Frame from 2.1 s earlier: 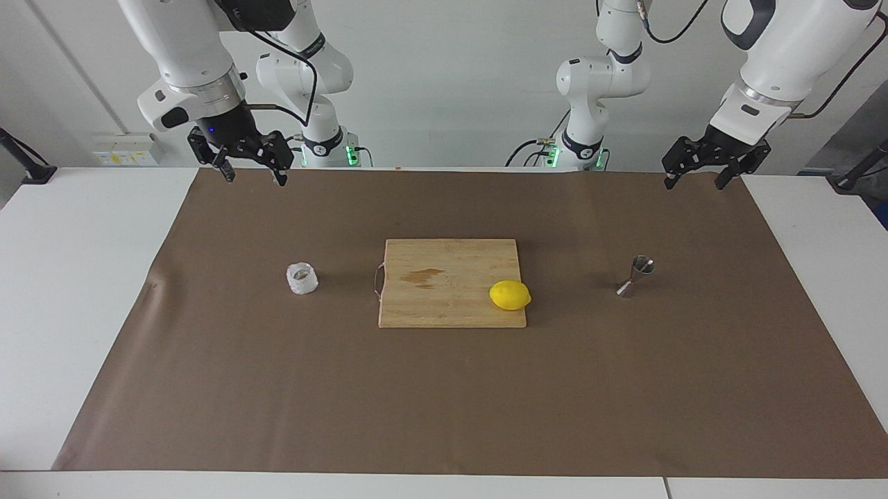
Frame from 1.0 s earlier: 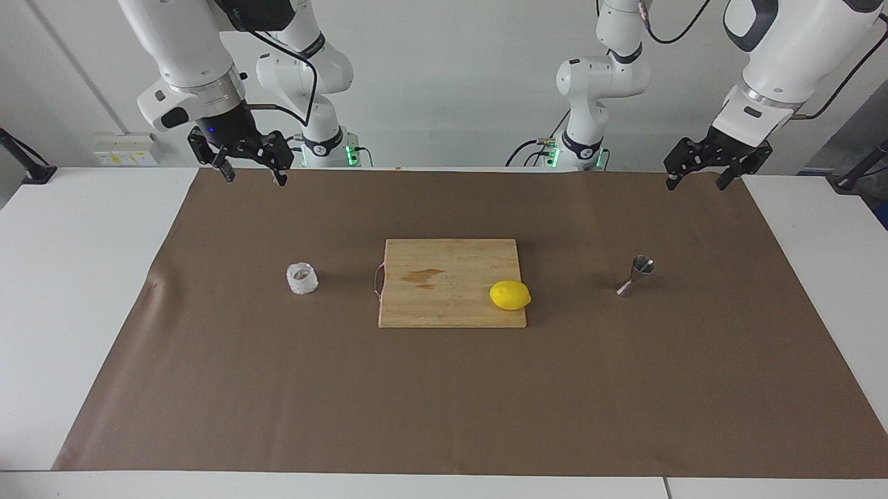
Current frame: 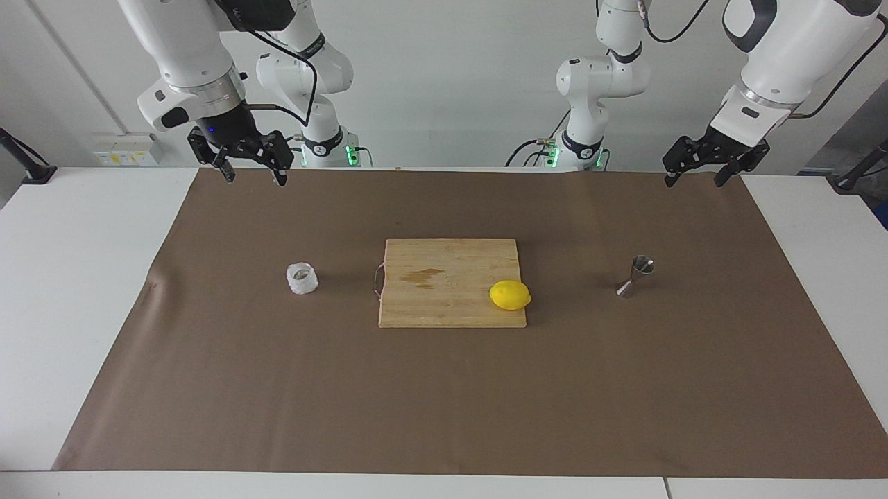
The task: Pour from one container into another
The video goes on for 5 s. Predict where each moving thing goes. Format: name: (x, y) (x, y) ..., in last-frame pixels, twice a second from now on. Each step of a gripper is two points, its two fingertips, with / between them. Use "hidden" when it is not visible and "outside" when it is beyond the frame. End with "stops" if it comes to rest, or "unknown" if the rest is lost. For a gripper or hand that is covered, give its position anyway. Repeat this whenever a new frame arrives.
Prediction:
robot's left gripper: (672, 183)/(717, 182) (667, 198)/(699, 198) (665, 216)/(682, 214) (640, 236)/(650, 226) (650, 244)/(651, 228) (667, 262)/(654, 235) (666, 278)/(650, 249) (655, 281)/(641, 252) (644, 281)/(632, 252) stops

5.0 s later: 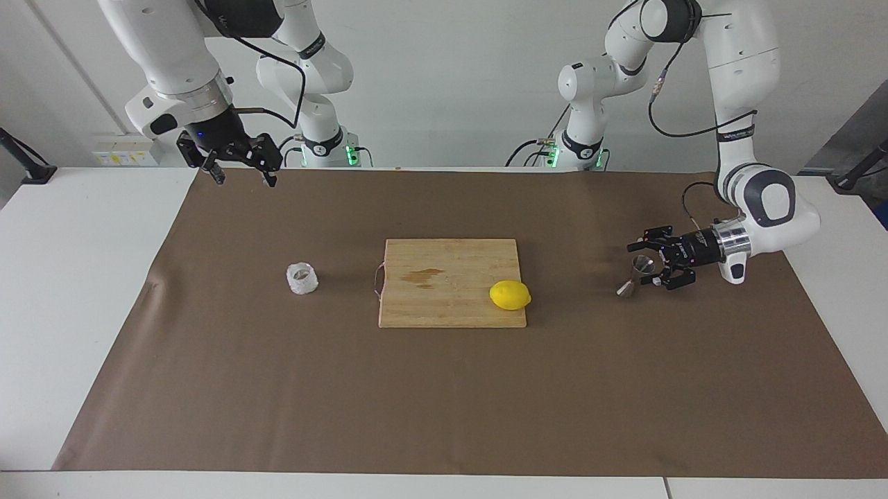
metal jigger: (635, 276) (635, 276) (635, 276) (635, 276) (634, 276) (632, 274) (617, 270) (581, 261) (544, 252) (506, 246) (462, 251)
robot's left gripper: (642, 281)/(630, 251) (640, 279)/(629, 251) (642, 279)/(630, 251) (642, 279)/(630, 251) (638, 276)/(629, 255) (634, 274)/(628, 259) (631, 270)/(625, 255) (614, 258)/(609, 243) (566, 247)/(563, 230) (507, 247)/(505, 228) (455, 254)/(452, 237)

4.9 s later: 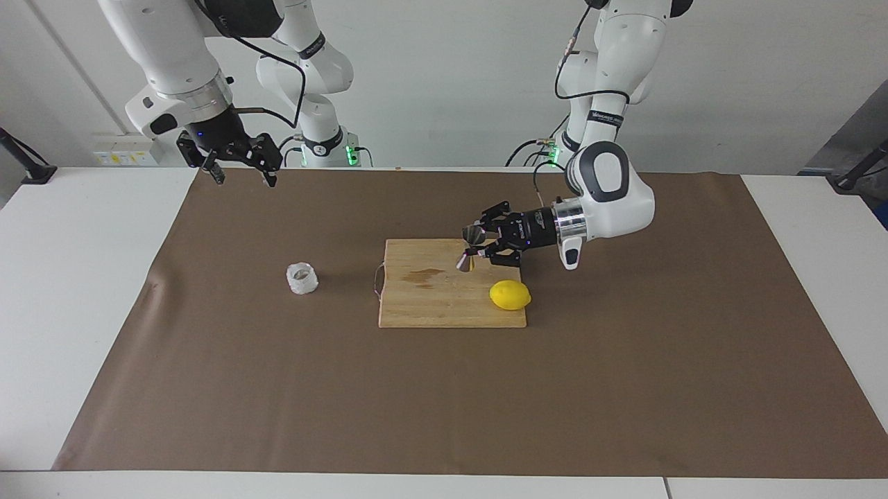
metal jigger: (469, 249) (440, 256) (434, 258) (430, 260) stops
robot's left gripper: (466, 252)/(463, 234) (435, 261)/(431, 244) (426, 266)/(421, 249) (423, 267)/(419, 251) (425, 269)/(419, 248) (434, 275)/(424, 243) (453, 275)/(447, 243) (485, 272)/(487, 244) (521, 279)/(529, 255) (550, 273)/(571, 259) (604, 265)/(637, 263)
robot's right gripper: (224, 181)/(272, 183) (224, 181)/(272, 183) (224, 181)/(272, 183) (224, 181)/(272, 183) (228, 181)/(276, 182) (228, 181)/(277, 183) (233, 200)/(283, 195) (245, 214)/(291, 198) (258, 242)/(291, 214) (264, 273)/(279, 238) (283, 284)/(287, 251)

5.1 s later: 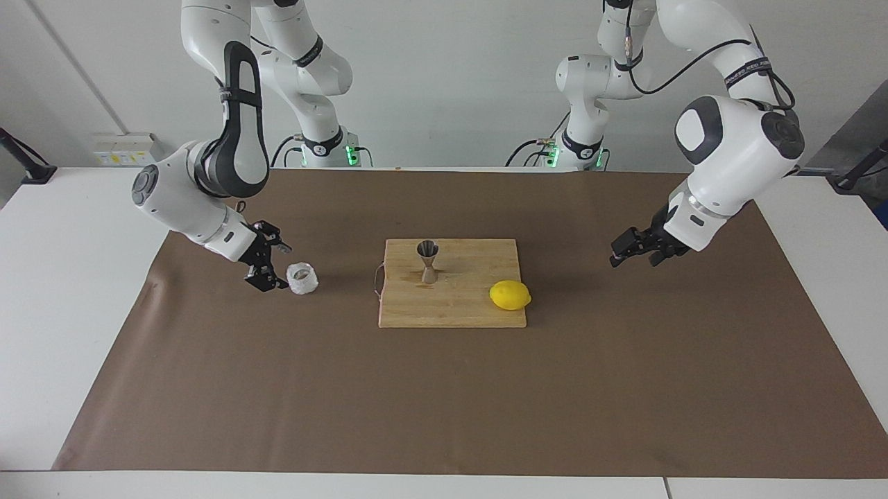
small translucent white cup: (301, 279) (301, 279) (301, 279) (302, 277) (304, 274) (305, 270) (329, 258) (363, 252) (382, 248) (398, 245) (406, 243)
robot's left gripper: (616, 263)/(652, 262) (648, 233)/(690, 232) (664, 214)/(707, 212) (680, 213)/(722, 209) (676, 210)/(719, 206) (674, 192)/(718, 188) (666, 187)/(711, 185) stops
robot's right gripper: (286, 286)/(289, 253) (298, 294)/(298, 263) (304, 295)/(304, 265) (306, 294)/(306, 269) (307, 288)/(307, 272) (305, 285)/(307, 268) (331, 273)/(334, 255) (363, 269)/(366, 251) (389, 262)/(393, 244) (400, 259)/(402, 243) (400, 258)/(400, 242)

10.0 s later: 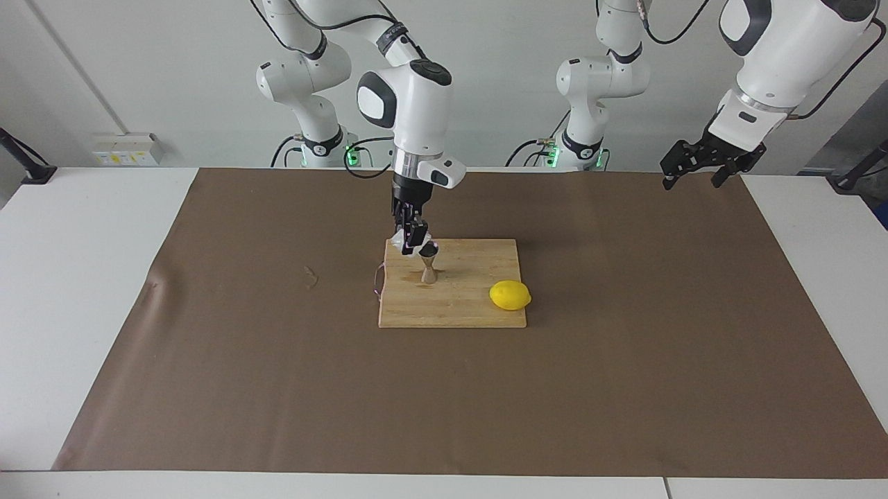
small translucent white cup: (409, 241) (403, 242) (389, 246) (373, 253) (348, 260) (324, 267) (302, 269) (292, 269) stops
robot's right gripper: (407, 254)/(401, 240) (399, 257)/(396, 242) (382, 263)/(381, 247) (370, 271)/(371, 254) (348, 277)/(350, 260) (327, 282)/(329, 266) (301, 286)/(304, 270) (293, 284)/(296, 268) (289, 284)/(293, 268) (286, 287)/(292, 265) (273, 289)/(286, 258)

